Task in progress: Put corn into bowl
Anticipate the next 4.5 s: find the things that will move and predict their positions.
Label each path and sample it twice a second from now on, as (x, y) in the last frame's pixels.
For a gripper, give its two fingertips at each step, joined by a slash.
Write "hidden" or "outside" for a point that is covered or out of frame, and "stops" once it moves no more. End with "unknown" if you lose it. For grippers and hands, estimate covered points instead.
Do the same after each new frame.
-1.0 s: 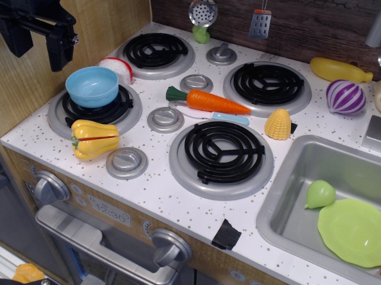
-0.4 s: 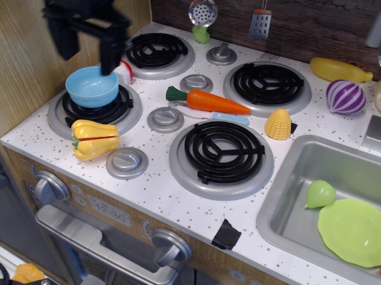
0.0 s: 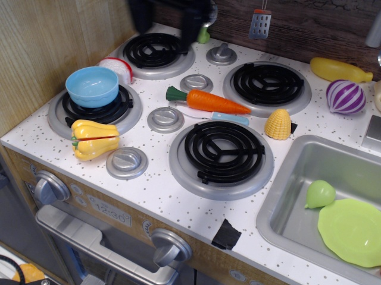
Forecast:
yellow toy corn: (278, 125) (278, 125) (278, 125) (278, 125) (278, 125) (274, 125) (268, 125) (209, 80) (137, 50) (99, 56)
black robot gripper: (142, 32)/(185, 49) (224, 48)/(268, 65) (276, 74)/(319, 89) (277, 103)/(318, 118) (261, 113)/(299, 126) (257, 123)/(291, 134) (254, 124)/(282, 132) (194, 78)/(222, 87) (121, 47)/(148, 58) (83, 55)/(108, 64)

